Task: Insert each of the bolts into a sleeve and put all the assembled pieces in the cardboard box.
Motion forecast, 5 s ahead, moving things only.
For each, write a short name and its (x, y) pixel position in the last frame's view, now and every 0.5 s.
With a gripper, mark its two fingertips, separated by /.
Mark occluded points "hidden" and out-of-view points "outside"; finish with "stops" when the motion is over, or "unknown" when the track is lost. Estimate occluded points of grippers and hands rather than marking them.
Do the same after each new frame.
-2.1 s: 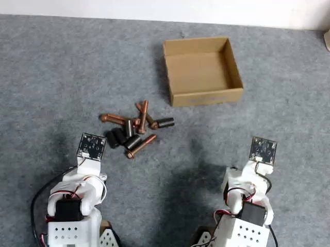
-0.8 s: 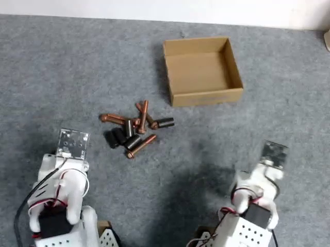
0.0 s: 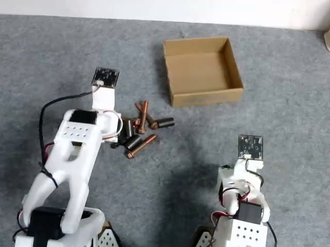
dark metal sleeve: (112, 139) (112, 139) (112, 139) (112, 139) (112, 139) (112, 139) (112, 139) (112, 139) (112, 139) (112, 140) (105, 144)
dark metal sleeve: (120, 136) (120, 136) (120, 136) (120, 136) (120, 136) (120, 136) (120, 136) (120, 136) (120, 136) (119, 136) (113, 140)
dark metal sleeve: (129, 128) (129, 128) hidden hidden hidden (129, 128) (129, 128) (129, 128) (128, 129) (127, 129) (121, 136)
left gripper: (105, 127)/(109, 128) (115, 125)/(120, 126) (121, 127)/(126, 129) (121, 128)/(126, 130) (119, 128)/(124, 130) (109, 127)/(116, 127) (107, 126)/(116, 121) (105, 125)/(116, 116) (104, 126)/(116, 114) (105, 126)/(117, 116) (105, 126)/(116, 119)

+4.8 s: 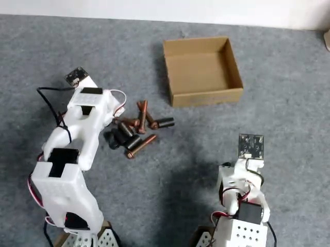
copper bolt: (119, 121) (111, 126) hidden hidden hidden (112, 122) (112, 122) (112, 122) (112, 122) (102, 128) (87, 130)
copper bolt: (124, 121) (118, 129) (122, 145) hidden (126, 136) stops
dark metal sleeve: (111, 140) (96, 149) hidden hidden hidden (96, 149) stops
dark metal sleeve: (119, 136) (104, 146) hidden hidden hidden (104, 146) stops
dark metal sleeve: (126, 130) (115, 145) (113, 147) hidden hidden (113, 147) (113, 147) (113, 147) (113, 147) (114, 150) (114, 150)
left gripper: (105, 126)/(117, 117) (105, 127)/(115, 121) (111, 132)/(124, 128) (107, 137)/(126, 134) (114, 135)/(154, 127) (102, 121)/(134, 109) (103, 121)/(130, 110) (103, 121)/(123, 115) (108, 121)/(114, 119) (98, 124)/(104, 122) (82, 125)/(88, 122)
right gripper: (226, 164)/(236, 165) (226, 164)/(236, 165) (226, 164)/(236, 165) (226, 164)/(236, 165) (226, 164)/(236, 165) (226, 164)/(236, 165) (226, 164)/(236, 165) (226, 164)/(236, 165) (226, 164)/(236, 165) (224, 164)/(234, 164) (209, 159)/(218, 156)

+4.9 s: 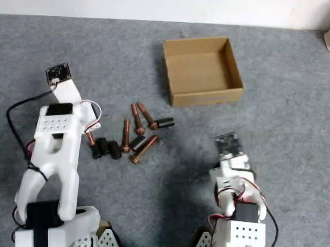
left gripper: (82, 126)/(88, 123) (81, 123)/(88, 120) (78, 124)/(84, 121) stops
right gripper: (217, 164)/(226, 163) (178, 138)/(188, 132) (162, 141)/(172, 131) (159, 142)/(170, 129) (162, 134)/(174, 120) (163, 129)/(176, 116) (163, 129)/(175, 116) (162, 129)/(174, 116) (161, 129)/(173, 116) (157, 126)/(169, 113) (157, 126)/(168, 114)

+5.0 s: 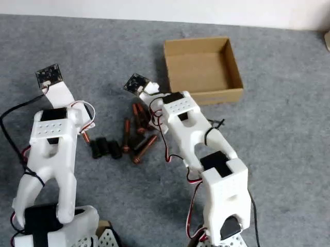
copper bolt: (81, 128) (81, 127) (81, 126) (81, 125) (81, 125) (82, 123) (88, 113) (94, 103) (113, 104) (140, 112) (156, 119)
copper bolt: (138, 120) (136, 120) (134, 120) (132, 120) stops
copper bolt: (145, 117) (143, 117) (141, 116) (139, 116) stops
dark metal sleeve: hidden hidden hidden hidden hidden hidden hidden (183, 132) (177, 134) (169, 138) (167, 141)
left gripper: (76, 124)/(82, 121) (76, 123)/(82, 120) (76, 122)/(82, 119) (76, 121)/(82, 118) (76, 121)/(82, 118) (77, 119)/(83, 116) (83, 109)/(90, 107) (90, 99)/(97, 97) (108, 99)/(117, 97) (135, 107)/(144, 105) (151, 114)/(161, 112)
right gripper: (157, 126)/(168, 114) (153, 125)/(166, 115) (148, 125)/(165, 115) (146, 124)/(163, 116) (149, 122)/(162, 117) (154, 122)/(163, 118) (163, 126)/(173, 121) (173, 130)/(183, 124) (171, 133)/(182, 127) (162, 137)/(173, 130) (160, 140)/(170, 133)

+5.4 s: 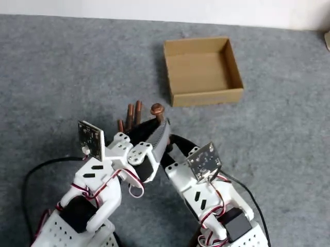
copper bolt: (163, 125) (159, 118) (159, 118) (156, 117) (158, 121) (163, 129) (167, 135) (171, 141) (172, 141) (200, 132) (209, 91)
dark metal sleeve: (169, 143) (167, 143) (167, 144) (166, 144) (166, 144) (168, 143) (170, 141) (171, 140) (172, 140) (200, 131) (209, 90)
left gripper: (158, 119)/(168, 118) (154, 112)/(164, 111) (153, 113)/(163, 111) (150, 112)/(159, 110) (152, 117)/(161, 115) (158, 124)/(167, 123) (156, 124)/(178, 129) (152, 122)/(189, 135) (143, 115)/(174, 120) (130, 112)/(136, 110) (127, 110)/(132, 107)
right gripper: (161, 142)/(172, 135) (160, 142)/(170, 134) (160, 142)/(170, 135) (159, 142)/(169, 135) (159, 142)/(169, 136) (161, 141)/(172, 134) (163, 139)/(174, 133) (164, 138)/(175, 132) (164, 138)/(176, 132) (193, 128)/(204, 123) (201, 88)/(214, 85)

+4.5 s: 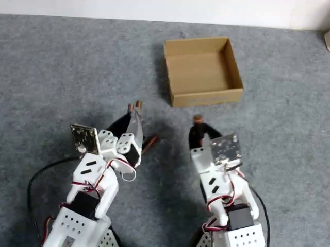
copper bolt: (200, 132) (209, 91) (214, 73) (216, 72) (219, 80) (223, 80) stops
dark metal sleeve: (200, 131) (209, 90) (214, 73) (216, 71) (219, 79) (223, 80) stops
left gripper: (130, 112)/(136, 110) (127, 110)/(132, 107) (126, 109)/(131, 106) (126, 109)/(130, 107) (126, 109)/(130, 107) (126, 109)/(131, 107) (123, 109)/(127, 107) (106, 111)/(111, 110) (110, 113)/(115, 112) (108, 115)/(113, 115) (93, 122)/(98, 120)
right gripper: (193, 128)/(204, 123) (201, 88)/(214, 85) (208, 72)/(219, 70) (212, 72)/(222, 71) (216, 70)/(236, 69) (222, 66)/(256, 65) (223, 94)/(286, 88) (205, 136)/(261, 130) (186, 147)/(233, 135) (186, 147)/(233, 137) (175, 156)/(218, 137)

